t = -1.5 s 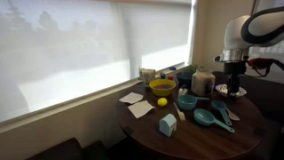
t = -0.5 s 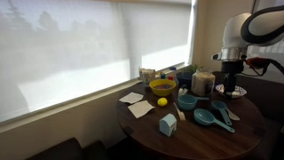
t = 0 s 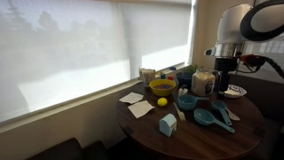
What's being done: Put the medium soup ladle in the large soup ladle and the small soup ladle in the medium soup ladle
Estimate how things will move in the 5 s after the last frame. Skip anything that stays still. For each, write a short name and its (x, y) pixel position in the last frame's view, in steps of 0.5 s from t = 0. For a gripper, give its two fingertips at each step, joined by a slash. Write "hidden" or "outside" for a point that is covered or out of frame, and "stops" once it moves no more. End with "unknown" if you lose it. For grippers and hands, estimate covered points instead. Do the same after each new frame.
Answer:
medium teal ladle: (212, 120) (212, 120) (212, 120) (212, 120) (212, 120) (212, 120) (212, 120) (211, 119) (216, 110) (220, 104) (221, 102)
gripper: (218, 93)/(220, 99) (216, 94)/(218, 101) (211, 97)/(216, 107) (208, 101)/(213, 112) (207, 104)/(211, 115) (205, 106)/(206, 115) (203, 111)/(203, 115) (202, 112)/(202, 113) (204, 105)/(204, 106) (209, 96)/(209, 96) (209, 96)/(209, 96)

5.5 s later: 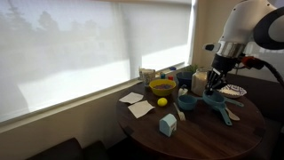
medium teal ladle: (220, 100) (214, 94) (204, 92) (199, 95) (195, 97) (194, 98) (194, 98) (194, 99) stops
gripper: (208, 94)/(209, 94) (204, 89)/(204, 90) (195, 88)/(195, 88) (189, 91)/(189, 92) (187, 93)/(187, 94) (186, 94)/(187, 95) (186, 92)/(187, 93) (185, 95)/(185, 95) (185, 96)/(185, 97) (186, 96)/(186, 97) (185, 95)/(188, 99)

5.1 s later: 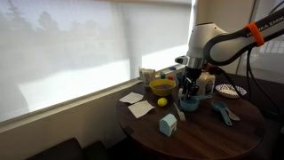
gripper: (184, 94)/(188, 99) (184, 90)/(191, 99) (184, 90)/(191, 99) (188, 90)/(192, 98) (208, 93)/(206, 100) (226, 98)/(220, 105) (233, 103)/(225, 110) (230, 108)/(221, 115) (226, 108)/(216, 113) (221, 110)/(215, 113) (221, 112)/(216, 115)

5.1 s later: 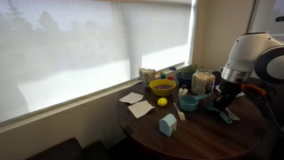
small teal ladle: (217, 111) (215, 110) (213, 108) (213, 106) (214, 104) (215, 99) (214, 97) (209, 96) (204, 98) (200, 99) (197, 100)
gripper: (220, 113)/(216, 115) (217, 114)/(216, 114) (215, 113)/(214, 113) (214, 110)/(213, 110) (216, 109)/(215, 110) (219, 102)/(219, 102) (219, 101)/(219, 101) (213, 101)/(213, 101) (209, 102)/(209, 102) (205, 102)/(205, 102) (203, 103)/(203, 103)

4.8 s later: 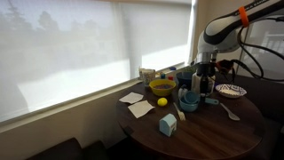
small teal ladle: (198, 98) (194, 102) (191, 103) stops
gripper: (203, 102)/(203, 102) (203, 103)/(203, 103) (202, 100)/(201, 99) (202, 94)/(201, 94) (203, 89)/(204, 93) (201, 95)/(202, 101) (199, 93)/(200, 101) (198, 93)/(199, 101) (197, 92)/(199, 101) (196, 93)/(200, 101) (197, 97)/(202, 105)

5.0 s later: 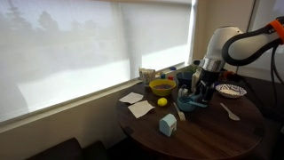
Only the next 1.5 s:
gripper: (197, 97)/(202, 105) (201, 98)/(206, 106) (204, 90)/(207, 97) (217, 78)/(219, 84)

